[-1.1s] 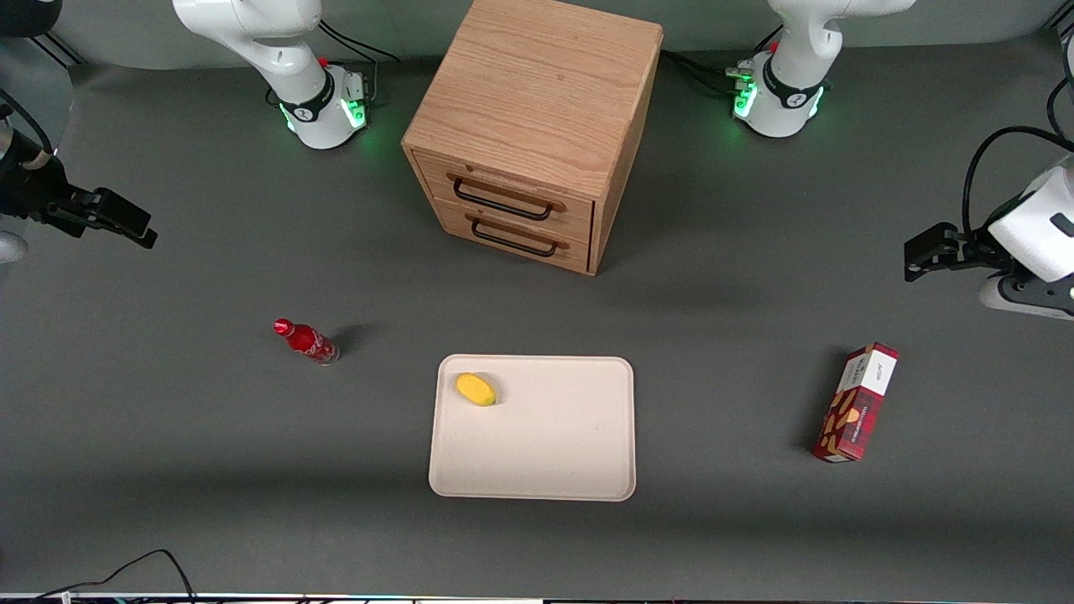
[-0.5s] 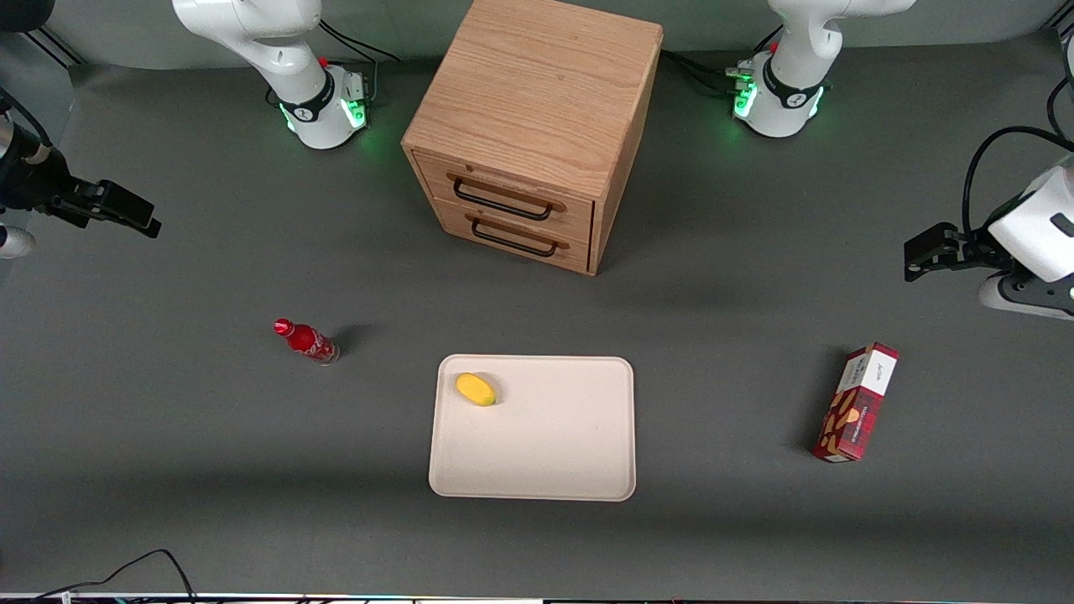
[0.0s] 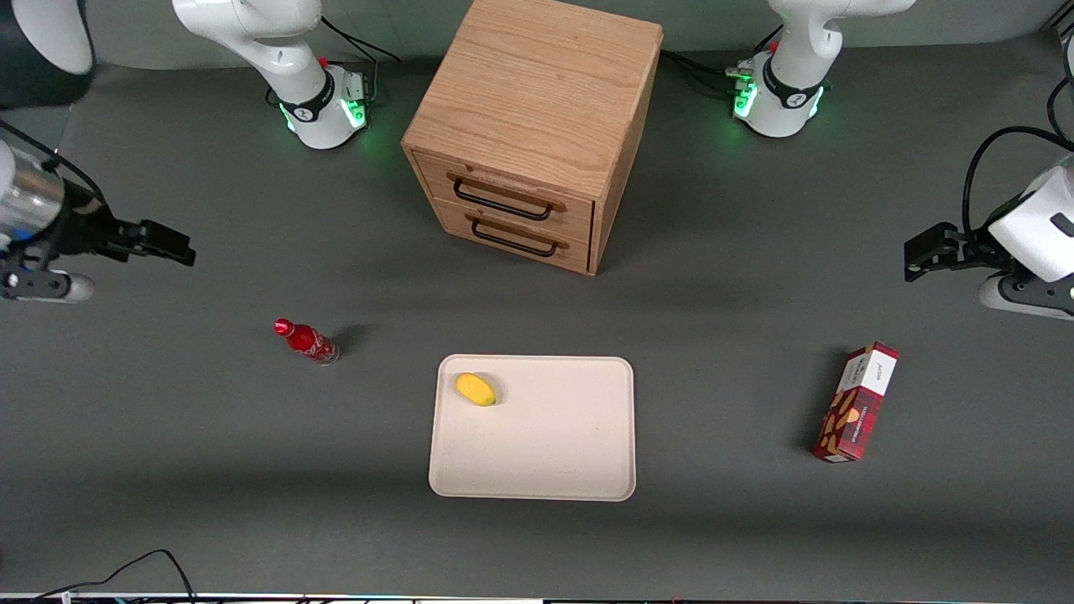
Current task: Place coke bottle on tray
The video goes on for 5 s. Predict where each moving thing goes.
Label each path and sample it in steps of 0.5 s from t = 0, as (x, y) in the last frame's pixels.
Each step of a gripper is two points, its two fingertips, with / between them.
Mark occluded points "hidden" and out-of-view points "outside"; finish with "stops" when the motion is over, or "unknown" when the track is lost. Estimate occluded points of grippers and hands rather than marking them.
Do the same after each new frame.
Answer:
red coke bottle: (305, 341) (305, 341) (305, 341) (305, 341) (305, 341) (290, 328) (232, 281) (248, 286) (363, 349) (437, 431) (443, 465)
gripper: (131, 256)/(191, 260) (204, 306)/(256, 306) (237, 328)/(287, 325) (257, 337)/(303, 333) (276, 334)/(303, 332) (270, 323)/(287, 321) (182, 260)/(203, 259) (191, 268)/(212, 267) (340, 343)/(361, 338) (414, 429)/(433, 423) (416, 450)/(434, 445)

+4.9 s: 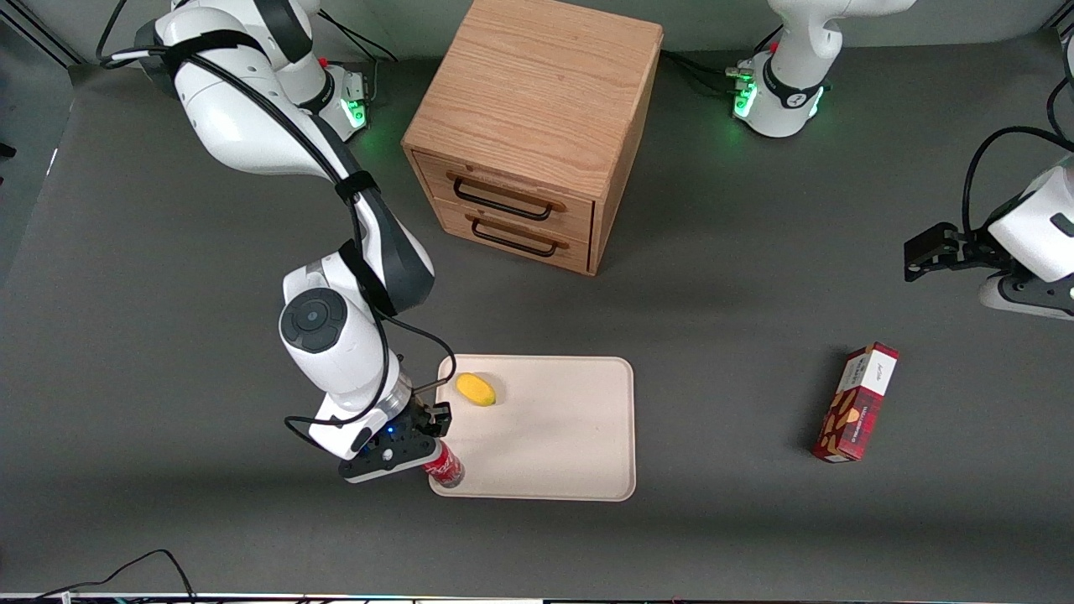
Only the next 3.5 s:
gripper: (415, 450)/(433, 445) (421, 448)/(438, 444) (419, 447)/(446, 441) (402, 451)/(455, 440) (323, 396)/(385, 388) (163, 311)/(230, 310) (103, 256)/(167, 261) (106, 254)/(170, 256)

